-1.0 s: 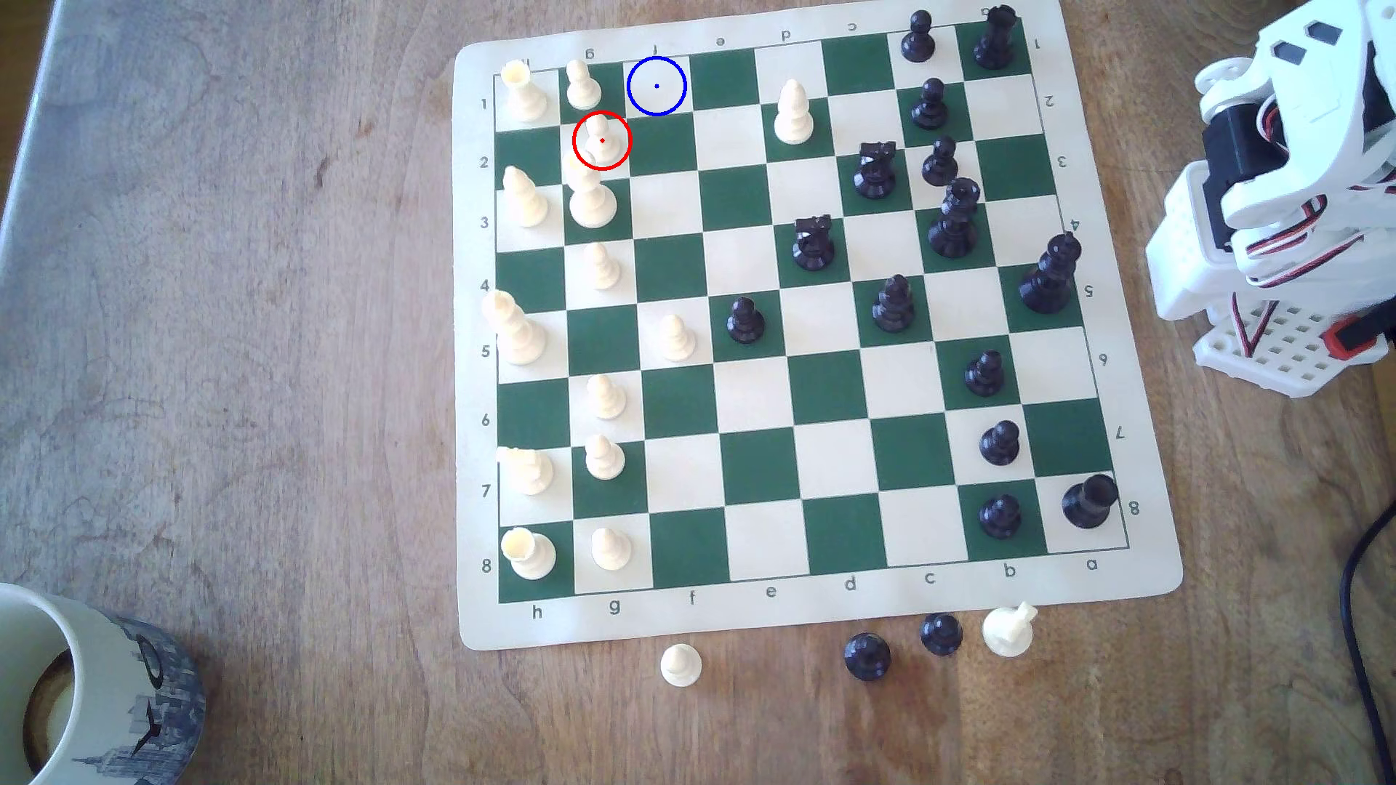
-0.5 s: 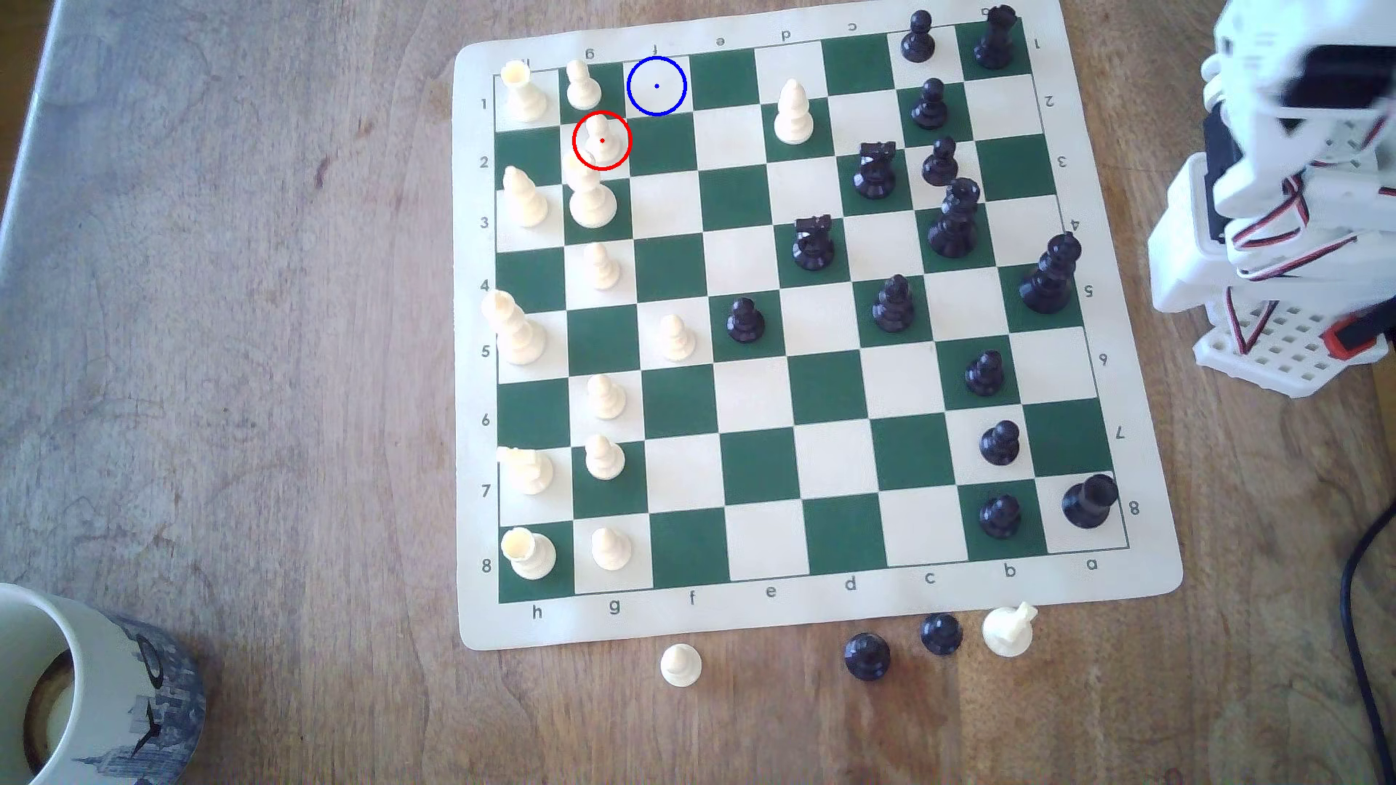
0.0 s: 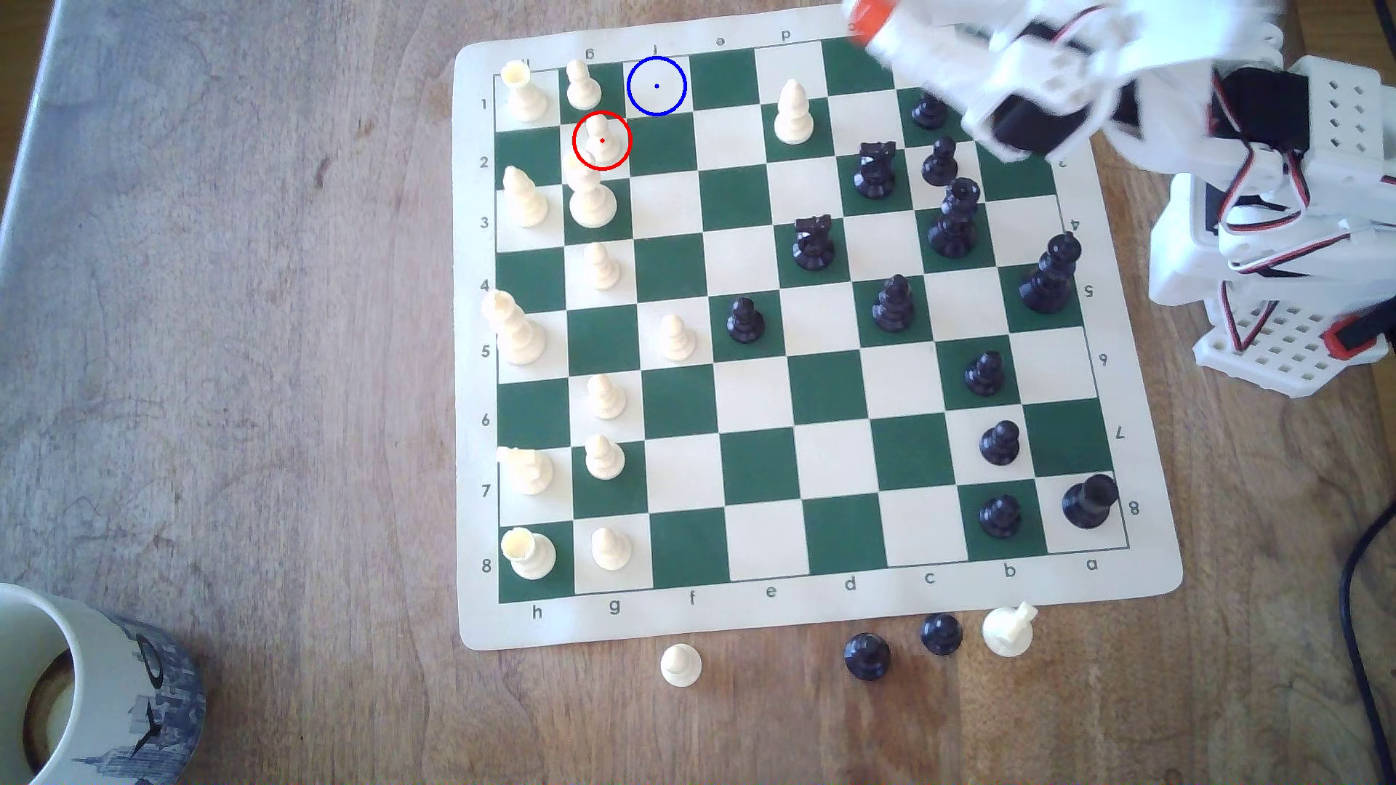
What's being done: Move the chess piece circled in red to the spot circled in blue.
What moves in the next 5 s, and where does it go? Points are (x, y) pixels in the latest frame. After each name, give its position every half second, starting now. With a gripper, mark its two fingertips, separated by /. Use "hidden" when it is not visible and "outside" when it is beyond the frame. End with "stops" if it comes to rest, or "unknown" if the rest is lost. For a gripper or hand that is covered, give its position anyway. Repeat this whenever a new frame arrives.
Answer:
white pawn: (602, 137) (602, 137) (602, 137) (602, 137) (602, 137) (602, 137) (602, 137) (602, 137) (618, 117) (639, 91) (659, 65)
gripper: (844, 16)/(844, 16) (776, 48)/(776, 48) (654, 85)/(656, 81) (614, 119)/(621, 104) (602, 149)/(610, 131) (599, 143)/(610, 123) (589, 147)/(599, 127) (581, 143)/(587, 130) (574, 137)/(579, 127) (609, 92)/(614, 82) (632, 65)/(637, 55)

